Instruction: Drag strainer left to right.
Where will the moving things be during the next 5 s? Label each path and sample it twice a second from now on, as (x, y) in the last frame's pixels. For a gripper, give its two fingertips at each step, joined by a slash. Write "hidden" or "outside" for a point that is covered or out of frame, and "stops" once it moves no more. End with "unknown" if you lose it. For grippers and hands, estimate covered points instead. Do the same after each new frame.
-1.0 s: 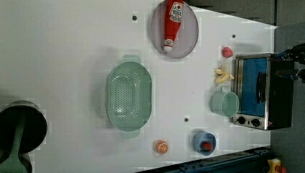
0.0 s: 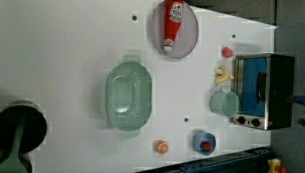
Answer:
green oval strainer: (129, 97) (129, 97) (129, 97) (129, 97) (132, 98) (137, 94) (144, 94) (163, 92) (183, 91) (196, 91) (201, 91)
black robot gripper: (291, 97)/(286, 100) (210, 99)/(214, 112) (134, 100)/(147, 123) (126, 90)/(132, 115) (132, 91)/(136, 111) (141, 80)/(143, 102) (148, 85)/(150, 107) (166, 84)/(167, 105) (183, 84)/(184, 104) (196, 83)/(198, 102) (203, 82)/(207, 101)

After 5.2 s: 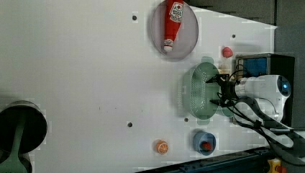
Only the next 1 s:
black robot gripper: (205, 82)/(210, 101) (231, 79)/(238, 99) (250, 77)/(259, 98)

